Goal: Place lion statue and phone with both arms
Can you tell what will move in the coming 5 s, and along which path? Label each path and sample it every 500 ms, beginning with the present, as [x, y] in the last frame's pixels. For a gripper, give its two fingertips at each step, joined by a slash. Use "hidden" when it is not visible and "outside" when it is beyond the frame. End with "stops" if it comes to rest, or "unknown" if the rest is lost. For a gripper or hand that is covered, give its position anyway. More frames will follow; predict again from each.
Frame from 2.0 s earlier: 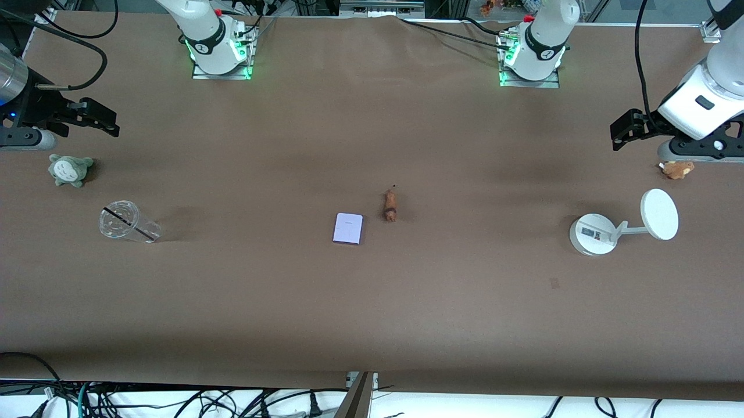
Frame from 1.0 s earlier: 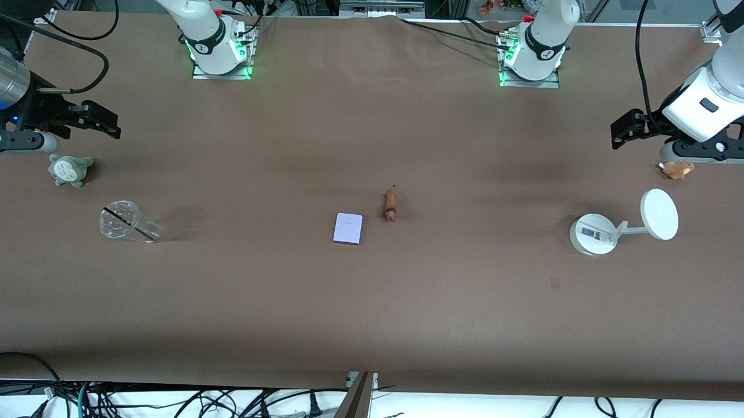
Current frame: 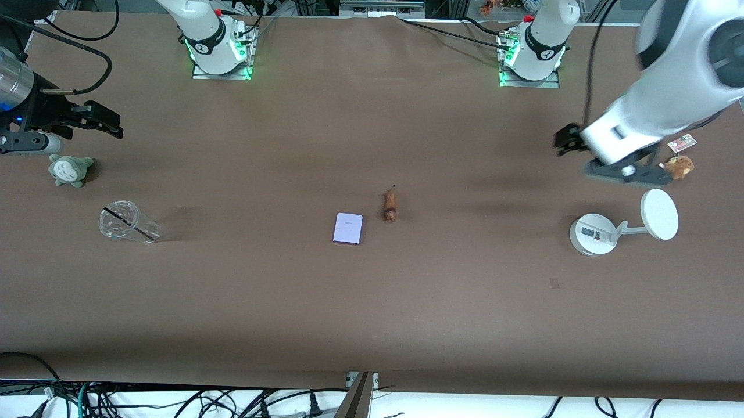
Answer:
brown lion statue: [391, 206] [391, 206] [391, 206] hidden hidden hidden hidden hidden [551, 225] stops
robot's left gripper: [565, 150]/[610, 157] [474, 181]/[513, 186] [400, 198]/[434, 205] [374, 202]/[404, 209] [376, 203]/[402, 211] [390, 205]/[402, 208] [457, 199]/[471, 199] [532, 213]/[547, 212] [548, 227]/[560, 227] [542, 231]/[554, 230] [536, 232]/[561, 232]
robot's right gripper: [73, 135]/[119, 135] [74, 135]/[120, 134] [75, 134]/[120, 134] [75, 134]/[120, 134] [75, 134]/[120, 134] [75, 134]/[120, 134] [80, 135]/[126, 134] [139, 145]/[183, 146] [227, 177]/[265, 181] [287, 205]/[320, 211] [318, 216]/[349, 220]

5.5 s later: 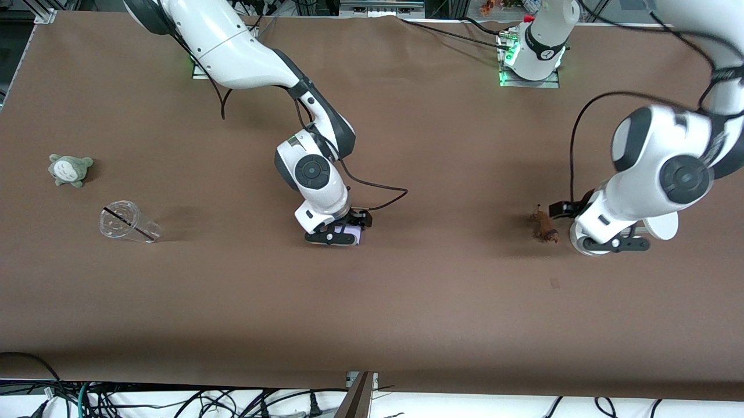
lavender folded phone: [348, 229] [348, 229] [346, 232] [287, 227] [212, 217] [200, 223] [195, 230] stops
robot's left gripper: [555, 215]/[592, 215] [610, 187]/[658, 186] [632, 192]/[681, 191] [625, 169]/[673, 168] [624, 168]/[672, 167] [619, 166]/[667, 166] stops
robot's right gripper: [331, 225]/[361, 227] [333, 227]/[362, 229] [334, 231]/[359, 233] [279, 220]/[309, 222] [197, 213]/[227, 210] [185, 222]/[213, 218] [182, 232]/[208, 229] [179, 235]/[206, 231] [172, 230]/[203, 226] [135, 192]/[172, 189] [69, 147]/[114, 146]

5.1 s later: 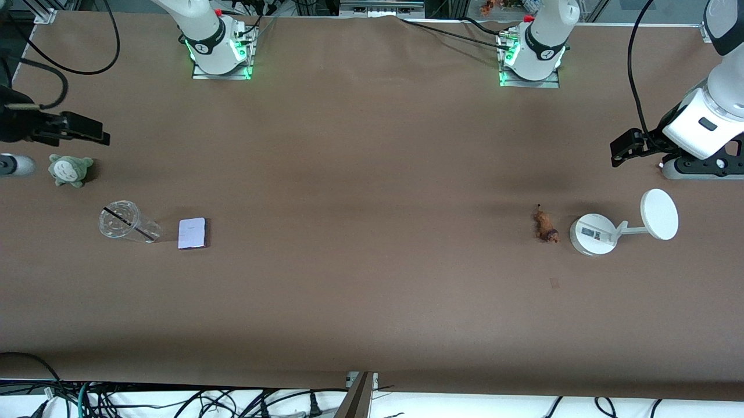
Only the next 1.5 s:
robot's right gripper: [61, 141]/[107, 140] [67, 145]/[112, 145] [49, 130]/[91, 132] [54, 115]/[94, 116]

